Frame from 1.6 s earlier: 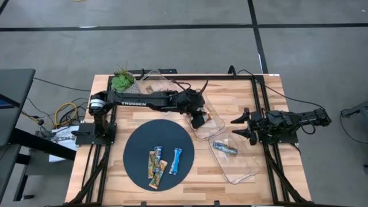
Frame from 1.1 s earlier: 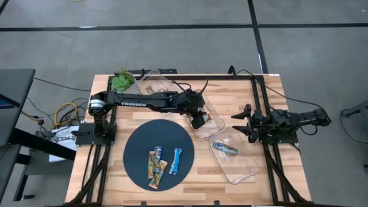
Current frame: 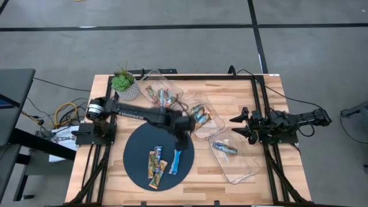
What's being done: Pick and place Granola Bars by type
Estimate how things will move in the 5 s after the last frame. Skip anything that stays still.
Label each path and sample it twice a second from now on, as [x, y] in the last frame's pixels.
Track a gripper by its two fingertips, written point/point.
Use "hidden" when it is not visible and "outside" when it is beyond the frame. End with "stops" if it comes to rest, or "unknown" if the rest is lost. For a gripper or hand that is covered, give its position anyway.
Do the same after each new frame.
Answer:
light blue granola bar: [176, 161] [176, 161] [176, 161] [176, 161] [176, 161] [177, 162] [193, 159] [212, 155] [219, 147] [221, 143] [223, 144]
robot's left gripper: [185, 131]/[187, 137] [174, 154]/[178, 160] [172, 155]/[177, 159] [174, 163]/[179, 167] [175, 160]/[179, 163] [177, 161]/[180, 163] [192, 161]/[193, 162] [222, 153]/[223, 154] [221, 148]/[221, 150] [222, 142]/[222, 144] [229, 144]/[229, 146]

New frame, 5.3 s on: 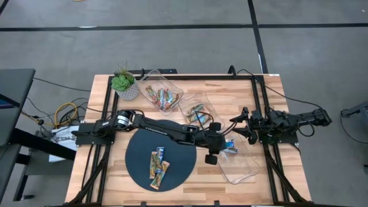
green and gold granola bar: [154, 166] [154, 166] [154, 166] [154, 166] [154, 166] [154, 166] [154, 166] [154, 166] [154, 166] [157, 164] [161, 163]
robot's left gripper: [227, 143]/[226, 147] [226, 141]/[226, 147] [222, 137]/[223, 144] [206, 138]/[207, 144] [197, 132]/[198, 138] [178, 141]/[180, 146] [151, 153]/[156, 155] [147, 161]/[152, 163] [150, 162]/[155, 165] [151, 163]/[156, 165] [153, 164]/[155, 165]

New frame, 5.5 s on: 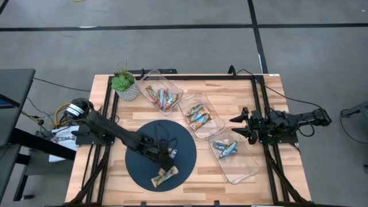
green and gold granola bar: [165, 162] [184, 133] [196, 112] [196, 106] hidden hidden hidden hidden [197, 114] stops
robot's left gripper: [166, 161]/[167, 162] [188, 134]/[188, 135] [194, 108]/[195, 108] [198, 104]/[198, 104] [196, 112]/[196, 112] [195, 112]/[195, 114] [199, 106]/[201, 111] [204, 131]/[204, 138] [187, 170]/[185, 176] [173, 180]/[174, 187] [161, 181]/[164, 186]

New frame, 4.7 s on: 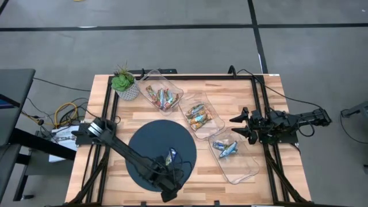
green and gold granola bar: hidden hidden hidden hidden hidden hidden [180, 168] [196, 143] hidden [198, 106] [198, 108]
robot's left gripper: [168, 178]/[170, 184] [160, 177]/[163, 182] [159, 174]/[162, 181] [161, 174]/[165, 182] [162, 172]/[165, 178] [164, 175]/[165, 176] [181, 176]/[181, 176] [199, 143]/[199, 143] [200, 111]/[200, 112] [200, 106]/[201, 107] [197, 110]/[198, 110]

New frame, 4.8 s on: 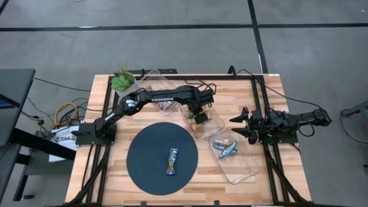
dark blue granola bar: [172, 162] [172, 162] [172, 162] [172, 162] hidden hidden hidden hidden [199, 167] [216, 162] [220, 153]
robot's left gripper: [197, 110]/[198, 110] [198, 108]/[199, 109] [198, 127]/[201, 133] [175, 151]/[181, 158] [165, 163]/[174, 168] [168, 162]/[176, 167] [169, 162]/[175, 167] [173, 164]/[175, 166] [190, 168]/[192, 170] [216, 164]/[217, 165] [219, 158]/[220, 160]

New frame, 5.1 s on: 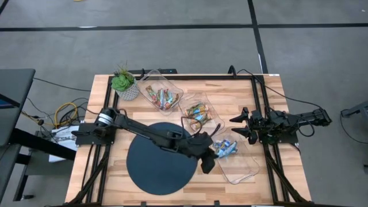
dark blue granola bar: [220, 151] [226, 149] [227, 148] [222, 143] stops
robot's left gripper: [218, 155]/[219, 157] [224, 154]/[224, 156] [223, 145]/[224, 147] [222, 138]/[224, 143] [222, 151]/[223, 158] [199, 152]/[200, 159] [163, 142]/[164, 148] [150, 139]/[148, 145] [145, 134]/[143, 141] [142, 129]/[140, 136] [143, 125]/[141, 132]

